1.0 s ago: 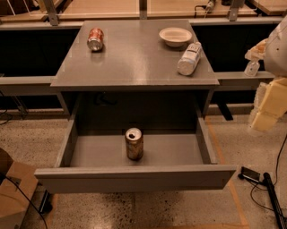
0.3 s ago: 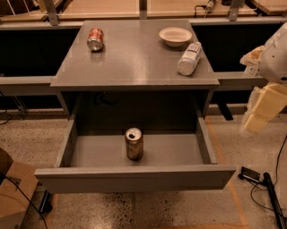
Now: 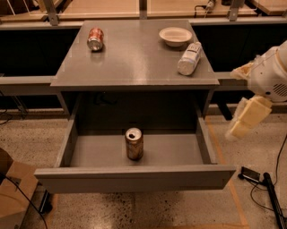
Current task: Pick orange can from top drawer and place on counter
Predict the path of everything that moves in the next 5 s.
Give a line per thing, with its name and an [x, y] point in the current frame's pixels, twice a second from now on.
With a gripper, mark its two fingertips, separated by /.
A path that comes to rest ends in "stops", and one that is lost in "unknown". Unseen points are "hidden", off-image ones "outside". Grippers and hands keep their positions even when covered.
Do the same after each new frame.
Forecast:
orange can: [134, 144] [134, 144] [134, 144] [134, 144] [134, 144] [134, 144] [134, 144] [134, 139] [144, 121] [157, 93] [169, 66]
white gripper with yellow fingers: [230, 137]/[232, 73] [221, 138]/[225, 79] [204, 143]/[212, 89] [174, 146]/[185, 101] [149, 151]/[166, 113] [133, 156]/[152, 125] [120, 154]/[137, 131] [120, 141]/[130, 127] [130, 121]/[137, 110] [143, 94]/[148, 81] [155, 67]/[160, 52]

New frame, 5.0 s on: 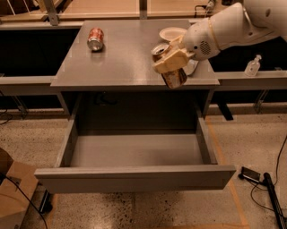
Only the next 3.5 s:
orange can: [169, 66] [158, 79] [149, 73] [153, 50] [153, 45] [151, 47] [149, 50] [149, 53]
white gripper with yellow fingers: [155, 67]/[160, 52] [146, 78]/[152, 65] [138, 70]/[145, 59] [140, 46]/[149, 36] [140, 40]/[150, 31] [139, 42]/[148, 33] [138, 44]/[147, 36] [132, 48]/[156, 35]

